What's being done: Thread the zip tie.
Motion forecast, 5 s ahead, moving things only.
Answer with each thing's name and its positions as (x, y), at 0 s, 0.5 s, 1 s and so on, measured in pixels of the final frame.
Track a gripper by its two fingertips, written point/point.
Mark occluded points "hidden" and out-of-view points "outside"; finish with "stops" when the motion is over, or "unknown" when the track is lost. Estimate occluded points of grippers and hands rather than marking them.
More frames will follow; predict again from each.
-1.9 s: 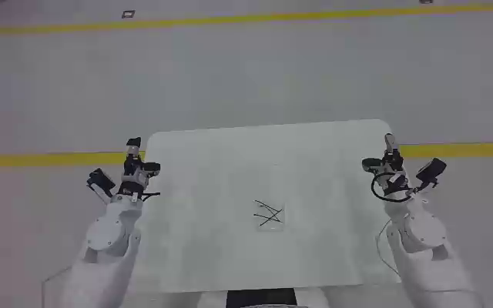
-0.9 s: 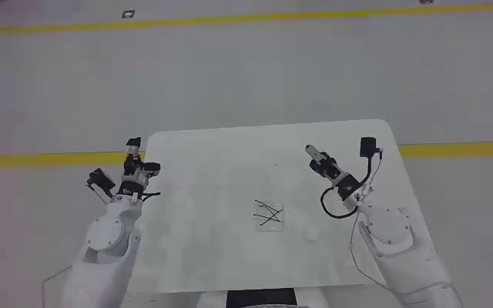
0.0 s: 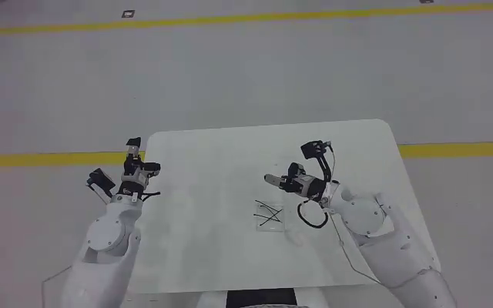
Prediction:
robot's right gripper: (261, 179)/(288, 171) (253, 188)/(282, 172) (247, 201)/(276, 175) (247, 203)/(276, 175) (254, 220)/(276, 184) (257, 231)/(275, 196) (254, 241)/(270, 204) (250, 238)/(267, 202) (255, 233)/(265, 210) (259, 227)/(264, 214) (260, 223)/(264, 214)

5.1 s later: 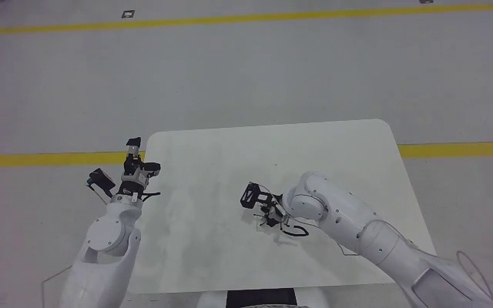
black zip tie: (267, 218) (267, 218) (267, 218) (264, 213) (262, 208) (257, 203) (244, 186) (237, 175) (224, 153) (225, 148) (226, 144)
robot's left gripper: (151, 164)/(132, 137) (151, 164)/(132, 137) (151, 164)/(132, 137) (151, 164)/(132, 137) (151, 164)/(132, 137) (151, 164)/(132, 137) (166, 160)/(173, 151) (171, 157)/(182, 151) (167, 150)/(192, 153) (167, 149)/(193, 154) (174, 154)/(208, 172)
robot's right gripper: (260, 223)/(264, 214) (258, 223)/(261, 216) (258, 221)/(260, 216) (260, 218)/(260, 218) (257, 208)/(257, 208) (254, 205)/(255, 205) (236, 180)/(237, 179) (232, 168)/(232, 168) (218, 149)/(218, 149) (218, 149)/(218, 149) (223, 139)/(224, 139)

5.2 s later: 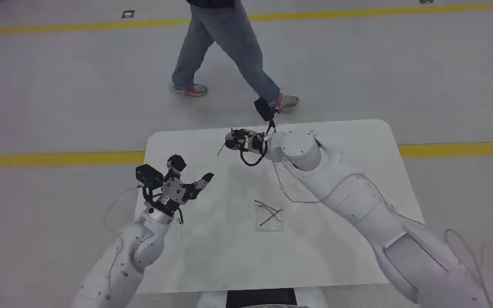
black zip tie: (226, 142) (220, 146) (218, 152) (215, 156) (212, 160) (210, 163) (210, 164) (210, 164) (211, 164) (210, 163) (201, 160)
robot's left gripper: (176, 155)/(210, 174) (181, 156)/(215, 174) (186, 155)/(217, 172) (204, 160)/(208, 162) (205, 162)/(210, 164) (206, 162)/(211, 165) (208, 163)/(209, 164) (209, 164)/(210, 164) (208, 163)/(211, 165) (210, 163)/(210, 164) (206, 161)/(206, 162)
robot's right gripper: (223, 138)/(223, 138) (216, 142)/(217, 142) (214, 148)/(215, 148) (213, 150)/(214, 150) (210, 155)/(210, 155) (207, 158)/(207, 158) (206, 158)/(207, 159) (208, 158)/(208, 158) (209, 158)/(210, 158) (210, 157)/(210, 157) (206, 147)/(223, 159)

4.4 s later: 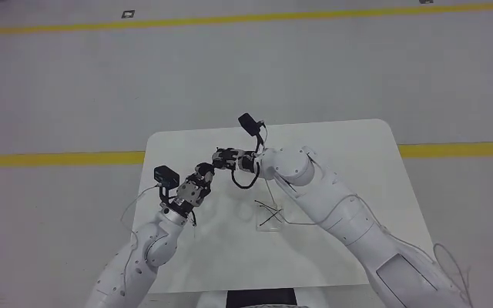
black zip tie: (212, 164) (202, 161) (196, 160) (204, 169) (207, 179) (207, 179) (206, 190) (204, 200) (204, 208) (207, 211) (207, 211)
robot's left gripper: (210, 163)/(210, 164) (208, 162)/(209, 162) (192, 158)/(192, 158) (203, 168)/(203, 167) (207, 179)/(207, 179) (207, 179)/(207, 179) (211, 191)/(211, 190) (209, 200)/(209, 200) (201, 214)/(201, 214) (204, 213)/(204, 212) (205, 213)/(205, 213)
robot's right gripper: (210, 157)/(210, 157) (206, 151)/(217, 159) (213, 145)/(237, 158) (221, 152)/(238, 165) (228, 164)/(241, 177) (228, 165)/(241, 177) (228, 165)/(241, 177) (228, 165)/(241, 178) (241, 174)/(238, 199) (235, 179)/(230, 206) (228, 187)/(223, 208)

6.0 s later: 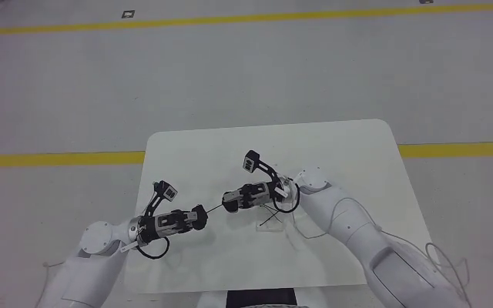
robot's left gripper: (205, 213)/(205, 213) (205, 213)/(205, 213) (205, 213)/(205, 213) (209, 215)/(201, 207) (212, 212)/(197, 198) (211, 206)/(199, 192) (215, 205)/(207, 196) (214, 202)/(211, 198) (214, 201)/(212, 199) (214, 202)/(213, 200) (214, 203)/(214, 203)

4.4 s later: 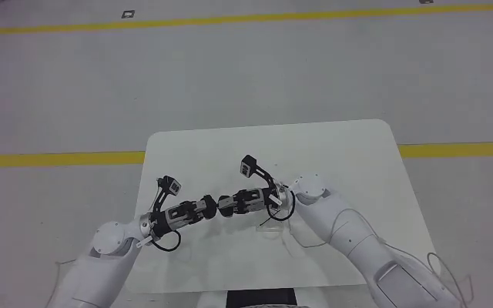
black zip tie: (201, 207) (200, 208) (196, 208) (193, 208) (179, 207) stops
robot's left gripper: (214, 202)/(212, 200) (214, 203)/(214, 203) (210, 201)/(210, 201) (206, 203)/(206, 203) (188, 200)/(188, 200) stops
robot's right gripper: (215, 206)/(215, 207) (214, 206)/(214, 206) (215, 199)/(215, 207) (229, 183)/(230, 202) (229, 183)/(230, 202) (226, 203)/(247, 198) (228, 210)/(249, 200) (230, 214)/(252, 200) (238, 232)/(259, 208) (237, 233)/(260, 205) (238, 227)/(263, 200)

